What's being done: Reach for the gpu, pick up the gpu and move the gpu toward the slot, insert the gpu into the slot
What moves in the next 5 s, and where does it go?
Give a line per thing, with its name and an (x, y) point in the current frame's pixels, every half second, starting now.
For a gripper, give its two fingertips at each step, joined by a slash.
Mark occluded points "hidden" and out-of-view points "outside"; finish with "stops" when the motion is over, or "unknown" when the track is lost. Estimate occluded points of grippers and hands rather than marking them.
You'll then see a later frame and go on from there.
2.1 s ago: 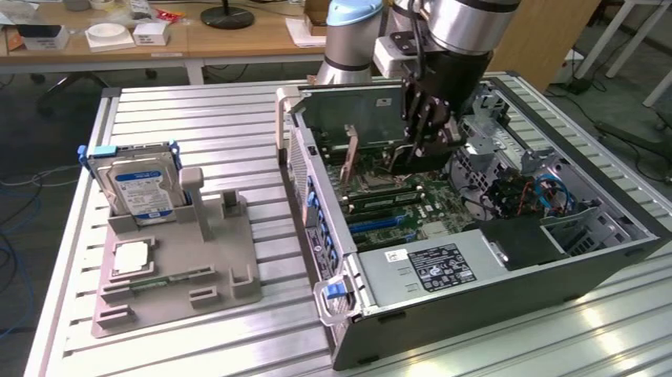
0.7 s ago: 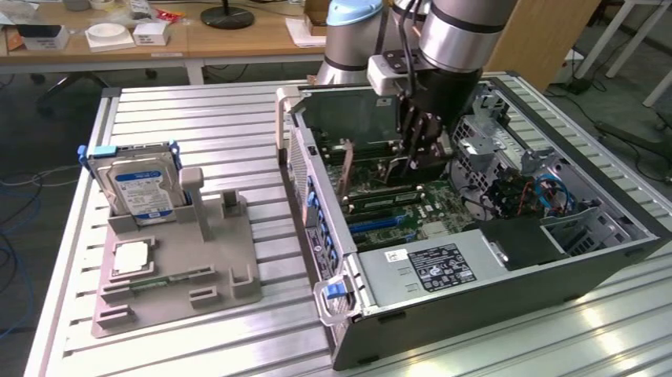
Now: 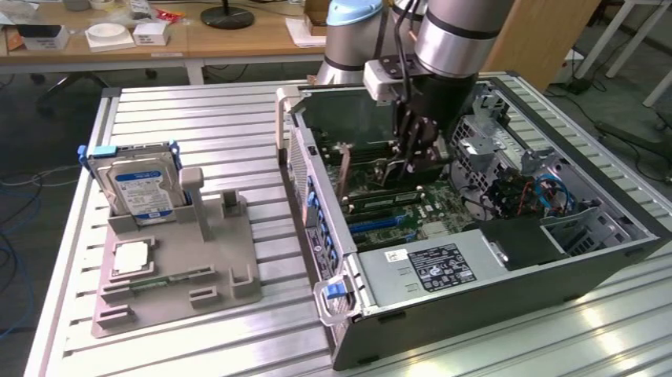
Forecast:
graphics card: (391, 175) (389, 178) (388, 180) (387, 183) (385, 186) (384, 189) (383, 191) (382, 193) (382, 196) stops
gripper: (400, 172)/(404, 180) (399, 175)/(403, 183) (398, 177)/(402, 185) (396, 180)/(400, 188) (394, 182)/(398, 191) (394, 186)/(397, 194) (393, 189)/(397, 197) (391, 190)/(395, 198) (390, 193)/(394, 201) (389, 196)/(393, 204) (388, 198)/(391, 206)

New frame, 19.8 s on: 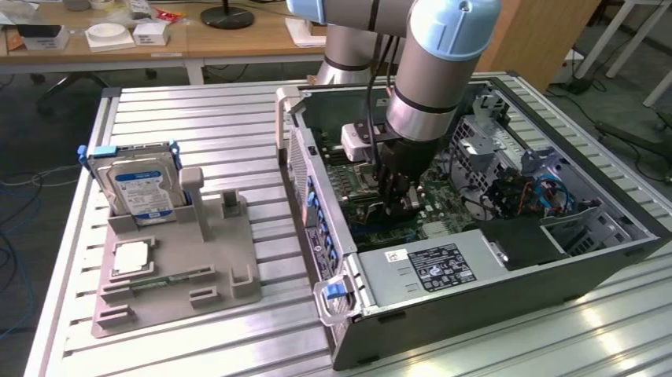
gripper: (381, 211)/(385, 220) (381, 212)/(384, 220) (378, 215)/(381, 223) (377, 215)/(381, 223) (377, 215)/(380, 223) (378, 210)/(383, 222) (381, 205)/(386, 216) (383, 198)/(388, 210) (385, 192)/(390, 204) (386, 195)/(389, 202) (388, 198)/(388, 198)

